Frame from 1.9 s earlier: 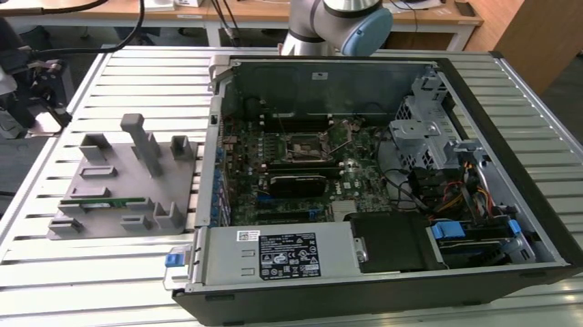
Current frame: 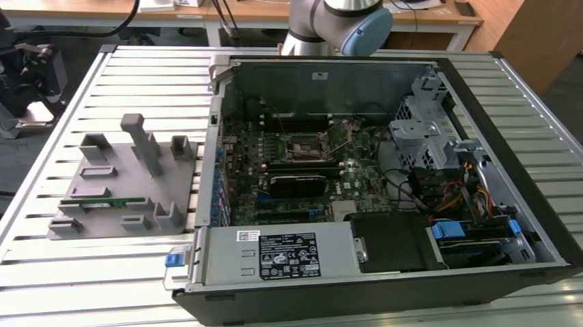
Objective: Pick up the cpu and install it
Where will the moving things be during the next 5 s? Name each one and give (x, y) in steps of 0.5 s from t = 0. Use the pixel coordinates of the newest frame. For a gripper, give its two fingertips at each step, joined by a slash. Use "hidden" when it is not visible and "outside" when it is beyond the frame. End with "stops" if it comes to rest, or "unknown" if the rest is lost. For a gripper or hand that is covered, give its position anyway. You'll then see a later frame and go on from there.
silver square CPU: (36, 114) (35, 111) (34, 109) (33, 107) (33, 106) (36, 105) (39, 105) (42, 104) (45, 104) (49, 103) (52, 103)
gripper: (62, 117)/(30, 117) (61, 115)/(28, 115) (59, 113)/(27, 113) (59, 111)/(26, 112) (61, 109)/(28, 110) (62, 108)/(30, 109) (65, 108)/(32, 108) (68, 108)/(35, 108) (71, 107)/(38, 107) (74, 107)/(41, 107) (78, 106)/(45, 106)

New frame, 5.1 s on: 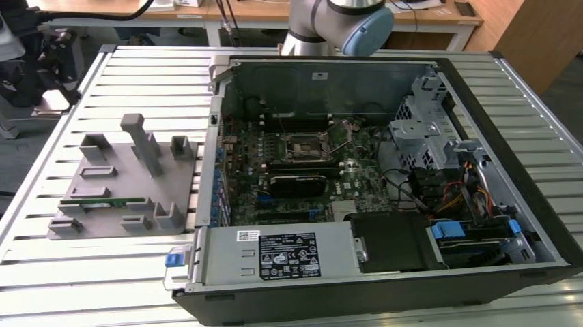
silver square CPU: (53, 103) (57, 102) (60, 101) (64, 101) (68, 100) (72, 99) (75, 99) (79, 98) (84, 98) (88, 98) (93, 97)
gripper: (78, 106)/(45, 106) (82, 105)/(49, 105) (85, 105)/(52, 105) (89, 104)/(56, 104) (92, 103)/(60, 104) (96, 103)/(63, 103) (100, 102)/(67, 103) (104, 102)/(71, 102) (107, 102)/(75, 102) (111, 101)/(78, 101) (115, 101)/(82, 101)

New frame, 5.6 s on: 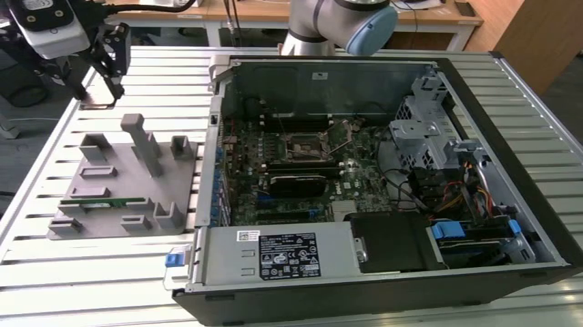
silver square CPU: (98, 97) (103, 97) (108, 97) (113, 97) (117, 96) (123, 96) (128, 96) (134, 96) (139, 96) (145, 96) (151, 96)
gripper: (121, 101)/(88, 101) (125, 100)/(93, 101) (130, 100)/(97, 101) (134, 100)/(102, 100) (139, 100)/(107, 100) (144, 100)/(113, 100) (150, 100)/(118, 100) (155, 100)/(124, 100) (161, 100)/(130, 100) (167, 100)/(135, 100) (172, 100)/(141, 100)

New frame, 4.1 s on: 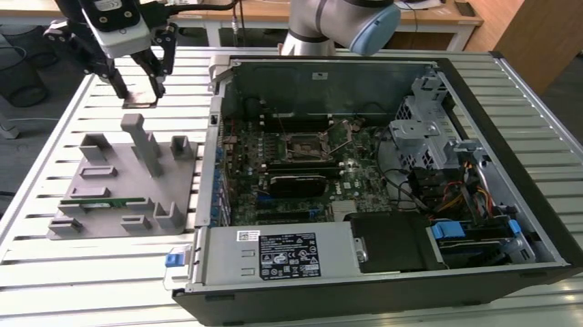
silver square CPU: (140, 96) (146, 96) (152, 96) (158, 96) (165, 95) (171, 95) (178, 95) (185, 95) (192, 95) (199, 95) (206, 94)
gripper: (162, 100)/(131, 100) (168, 100)/(136, 100) (173, 100)/(142, 100) (179, 99)/(148, 100) (185, 99)/(155, 99) (192, 99)/(161, 99) (198, 99)/(167, 99) (204, 99)/(174, 99) (211, 99)/(180, 99) (218, 99)/(188, 99) (226, 99)/(196, 99)

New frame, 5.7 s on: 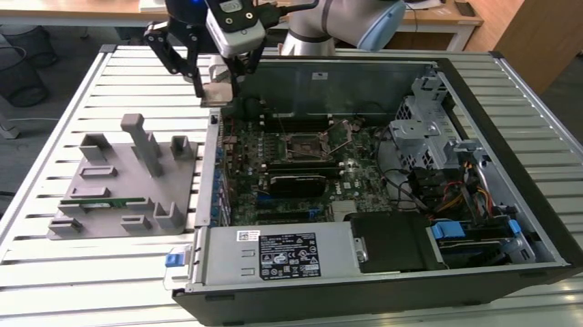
silver square CPU: (217, 94) (225, 94) (234, 94) (242, 94) (251, 94) (259, 94) (266, 93) (273, 93) (279, 93) (285, 93) (290, 93)
gripper: (236, 99)/(206, 99) (243, 99)/(213, 99) (251, 98)/(221, 98) (258, 98)/(229, 98) (266, 98)/(237, 98) (276, 97)/(247, 98) (282, 97)/(253, 97) (289, 97)/(260, 97) (295, 97)/(267, 97) (300, 96)/(271, 96) (304, 96)/(276, 96)

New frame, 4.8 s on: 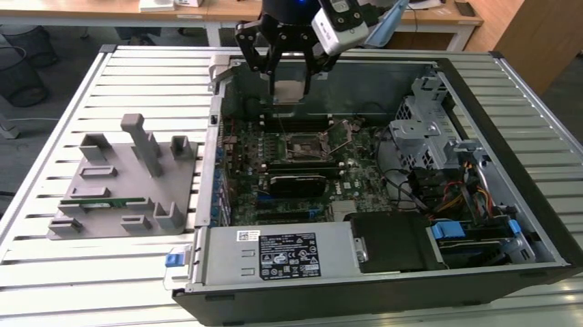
silver square CPU: (289, 93) (292, 93) (295, 93) (297, 93) (299, 93) (302, 93) stops
gripper: (302, 96)/(274, 96) (306, 96)/(278, 96) (309, 96)/(281, 96) (311, 96)/(283, 96) (314, 97)/(285, 96) (316, 97)/(288, 97) (317, 97)/(289, 96) stops

